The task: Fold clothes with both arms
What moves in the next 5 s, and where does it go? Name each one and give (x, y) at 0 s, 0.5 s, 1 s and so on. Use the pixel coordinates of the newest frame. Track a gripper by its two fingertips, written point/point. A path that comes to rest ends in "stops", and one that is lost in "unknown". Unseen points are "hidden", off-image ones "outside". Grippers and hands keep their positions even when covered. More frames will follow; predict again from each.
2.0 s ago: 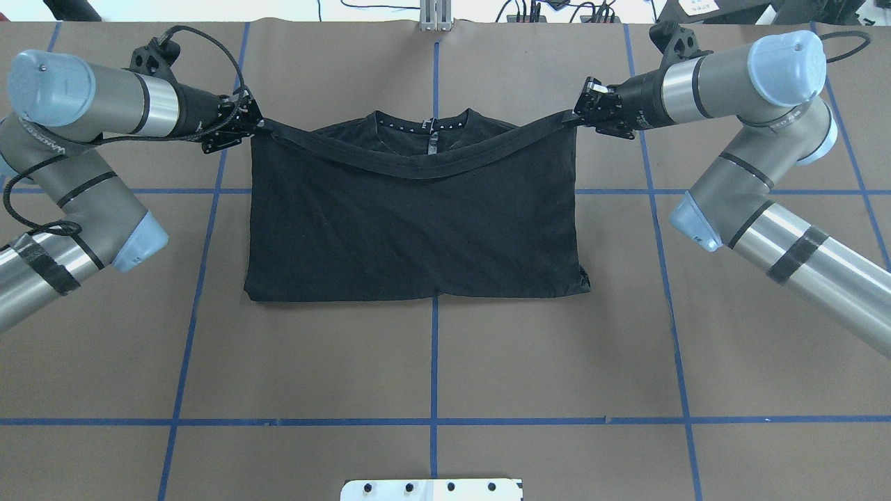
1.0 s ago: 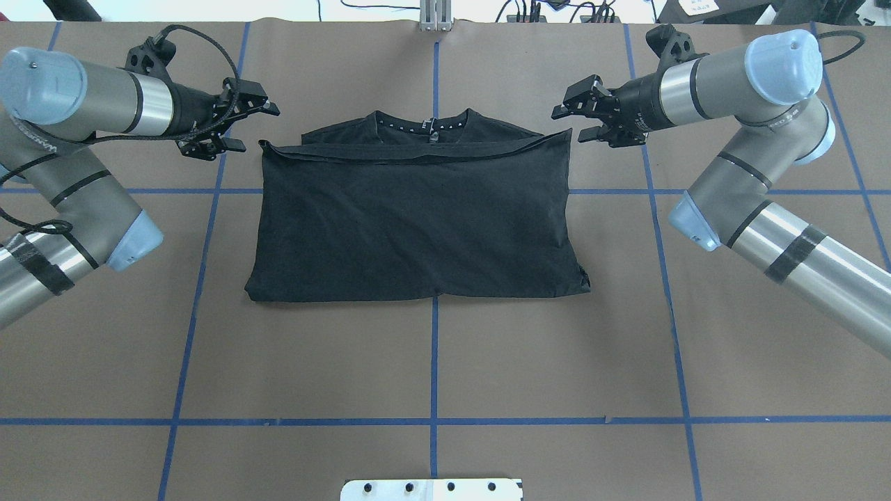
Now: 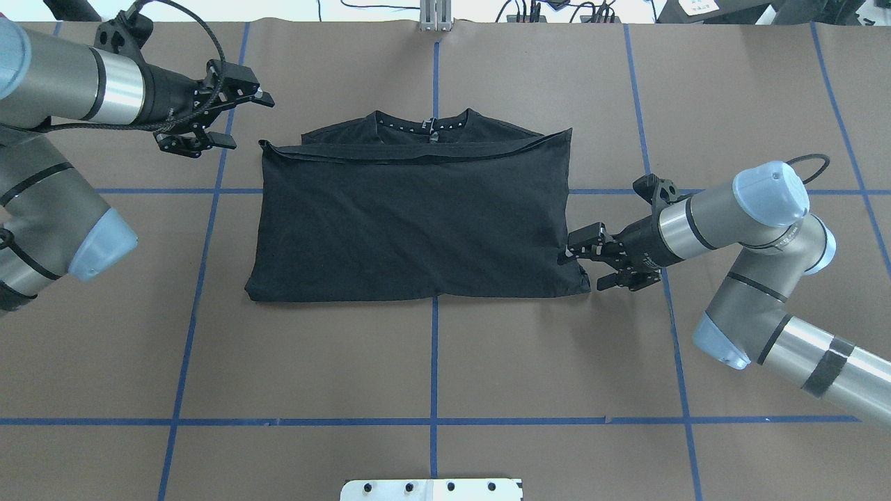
black T-shirt: (416, 212) (416, 212) (416, 212) (416, 212) (416, 215) (424, 248) (434, 307) (443, 362) stops
robot's left gripper: (236, 141)/(271, 103) (236, 141)/(271, 103) (236, 141)/(270, 103) (234, 143)/(269, 105) (234, 143)/(268, 105) (230, 144)/(265, 106) (227, 147)/(261, 110) (224, 154)/(258, 117) (219, 191)/(254, 156) (244, 280)/(279, 249) (258, 307)/(293, 276)
robot's right gripper: (558, 260)/(595, 284) (562, 273)/(599, 296) (561, 281)/(593, 300) (578, 284)/(582, 286) (574, 292)/(575, 293) (551, 377)/(552, 378) outside outside (500, 455)/(550, 482) (514, 371)/(557, 399) (512, 348)/(553, 378)

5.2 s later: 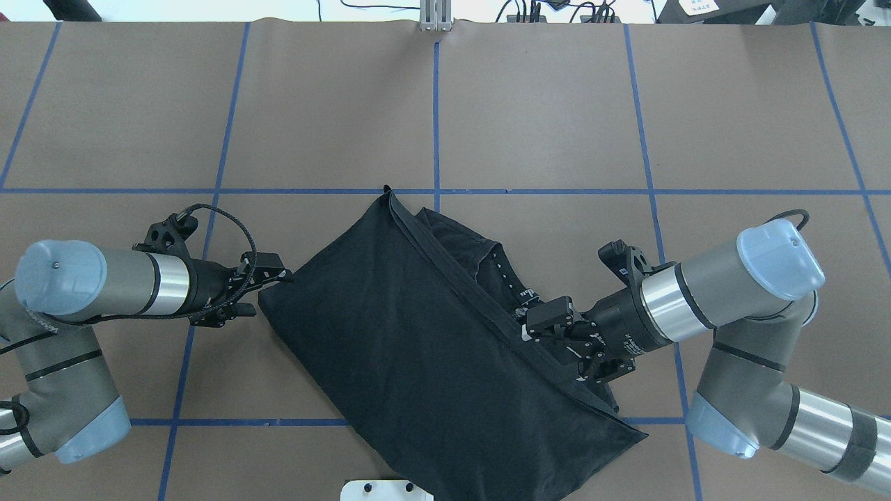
black T-shirt: (443, 362) (443, 362) (443, 362) (443, 362) (445, 362) (445, 362) (445, 340) (444, 312) (431, 272) (419, 243) (418, 243)
robot's left gripper: (257, 308)/(292, 277) (256, 309)/(290, 280) (260, 309)/(291, 283) (264, 313)/(293, 290) (275, 311)/(290, 298) (286, 306)/(287, 305) (281, 257)/(282, 256) (322, 184)/(323, 183) (328, 122)/(329, 121) (352, 87)/(353, 86) (330, 95)/(355, 75)
robot's right gripper: (511, 347)/(552, 377) (511, 347)/(552, 376) (511, 347)/(552, 377) (511, 347)/(552, 377) (512, 347)/(553, 377) (514, 344)/(555, 374) (519, 331)/(560, 362) (526, 316)/(565, 348) (526, 312)/(565, 344) (529, 306)/(568, 339) (531, 296)/(571, 318)

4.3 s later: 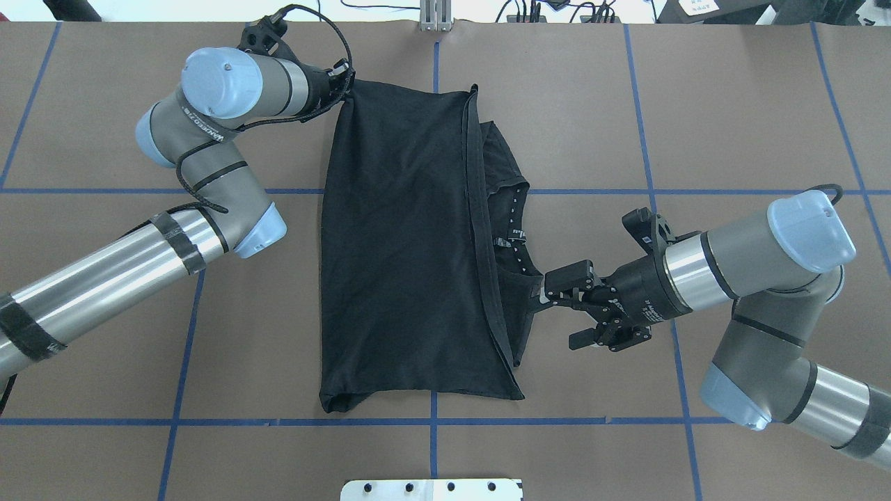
robot's left gripper: (348, 95)/(350, 94) (346, 88)/(357, 78) (292, 108)/(328, 80) (222, 133)/(263, 110) (180, 156)/(224, 136) stops
robot's right gripper: (528, 309)/(566, 342) (531, 300)/(570, 329) (526, 294)/(569, 306) (499, 291)/(547, 291) (479, 323)/(530, 313) (482, 355)/(533, 336) (490, 368)/(540, 347) (493, 368)/(542, 347) (504, 349)/(553, 330) (518, 326)/(568, 309) (491, 311)/(542, 295)

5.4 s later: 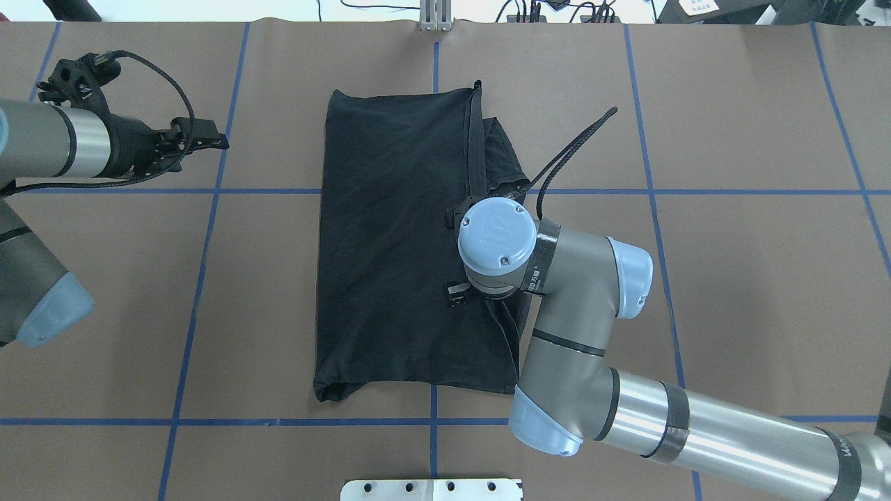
robot's left gripper: (182, 163)/(225, 143) (184, 162)/(228, 142) (187, 161)/(230, 141) (192, 160)/(235, 138) (194, 160)/(237, 138) (195, 161)/(237, 139) (196, 160)/(239, 138) (198, 159)/(240, 136) (199, 159)/(242, 135) (199, 158)/(242, 135) (207, 153)/(249, 130)
robot's right gripper: (468, 300)/(518, 283) (483, 304)/(532, 287) (495, 300)/(543, 282) (521, 290)/(568, 272) (523, 271)/(571, 253) (485, 248)/(532, 231) (478, 260)/(523, 242) (494, 254)/(539, 237) (526, 246)/(570, 228) (513, 220)/(559, 204) (488, 185)/(534, 168)

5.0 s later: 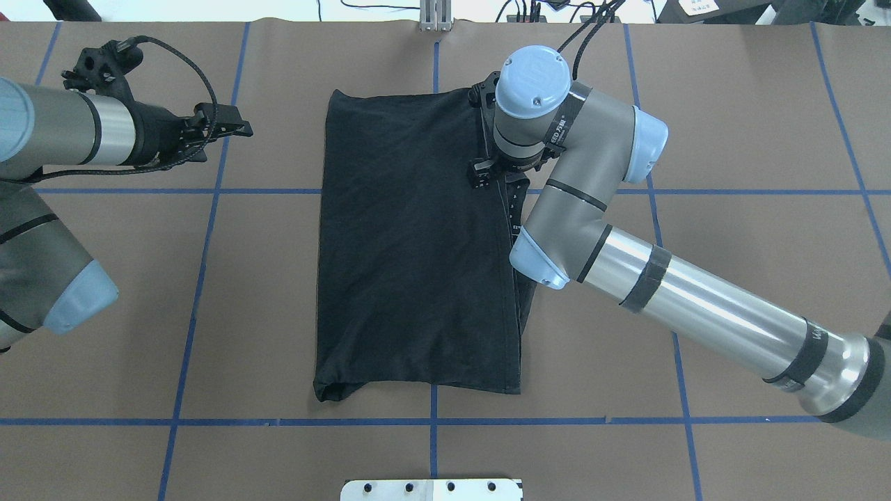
robot's left gripper: (207, 153)/(249, 130) (214, 144)/(256, 121) (222, 137)/(264, 114) (229, 134)/(271, 110) (235, 131)/(277, 107) (238, 150)/(279, 123) (295, 248)/(333, 215) (307, 316)/(343, 283) (295, 349)/(330, 317) (301, 384)/(336, 354) (316, 393)/(352, 365)
robot's right gripper: (488, 185)/(533, 168) (474, 171)/(518, 154) (469, 164)/(512, 147) (499, 154)/(542, 137) (509, 149)/(552, 132) (496, 153)/(544, 140) (498, 210)/(551, 207) (495, 256)/(549, 258) (497, 288)/(552, 289) (491, 305)/(546, 305) (490, 306)/(546, 307)

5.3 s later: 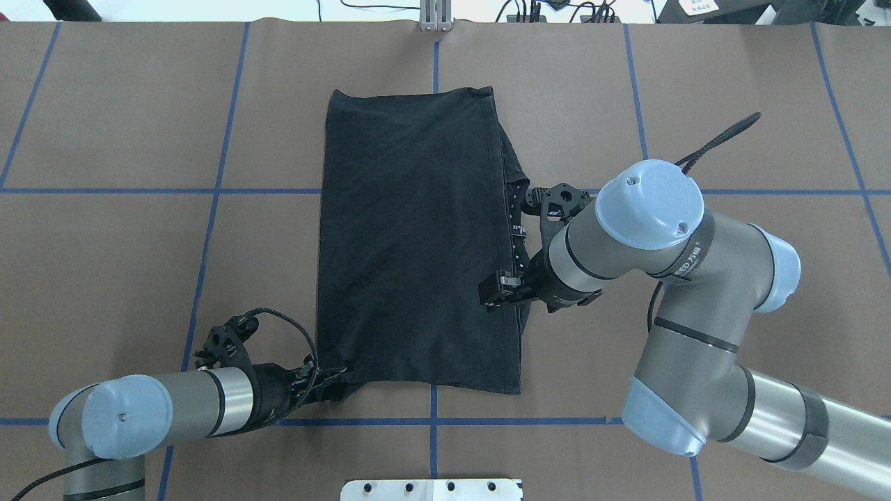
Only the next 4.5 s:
robot's left gripper: (317, 394)/(352, 367) (329, 389)/(352, 371) (343, 375)/(345, 374) stops
robot's right gripper: (490, 307)/(546, 307) (494, 308)/(549, 308) (495, 309)/(551, 311) (477, 343)/(533, 348) (476, 363)/(531, 367) (473, 360)/(528, 364) (472, 357)/(526, 361) (474, 359)/(527, 363) (473, 365)/(527, 368) (472, 368)/(526, 370)

